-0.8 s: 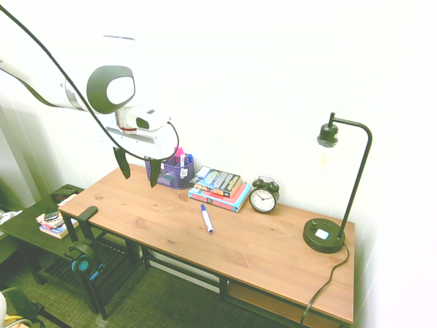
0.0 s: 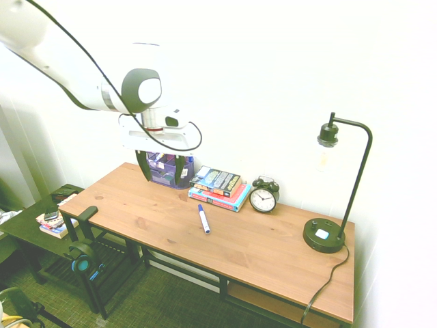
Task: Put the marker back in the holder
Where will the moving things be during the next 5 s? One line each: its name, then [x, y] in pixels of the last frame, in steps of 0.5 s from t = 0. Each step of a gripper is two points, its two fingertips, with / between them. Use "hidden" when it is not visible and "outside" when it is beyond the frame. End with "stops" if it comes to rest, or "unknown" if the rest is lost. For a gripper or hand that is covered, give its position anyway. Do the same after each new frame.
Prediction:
white marker with blue cap: [204, 219] [204, 219] [204, 219] [204, 219] [205, 219] [205, 219] [208, 218] [211, 218] [211, 216] [198, 190] [175, 158]
gripper: [178, 182]/[152, 178] [195, 195]/[170, 192] [206, 202]/[182, 198] [215, 210]/[192, 206] [221, 218]/[198, 215] [224, 219]/[201, 219] [219, 222]/[205, 221] [214, 222]/[208, 222] [214, 220]/[211, 219] [204, 195]/[202, 195] [172, 151]/[169, 151]

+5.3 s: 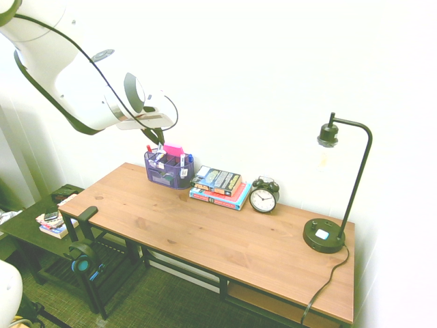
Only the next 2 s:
white marker with blue cap: [160, 146] [145, 140] [146, 141] [149, 149] [149, 154]
gripper: [162, 142]/[160, 142] [145, 138]/[144, 138] [147, 139]/[145, 139] [150, 147]/[148, 148] [150, 147]/[148, 147]

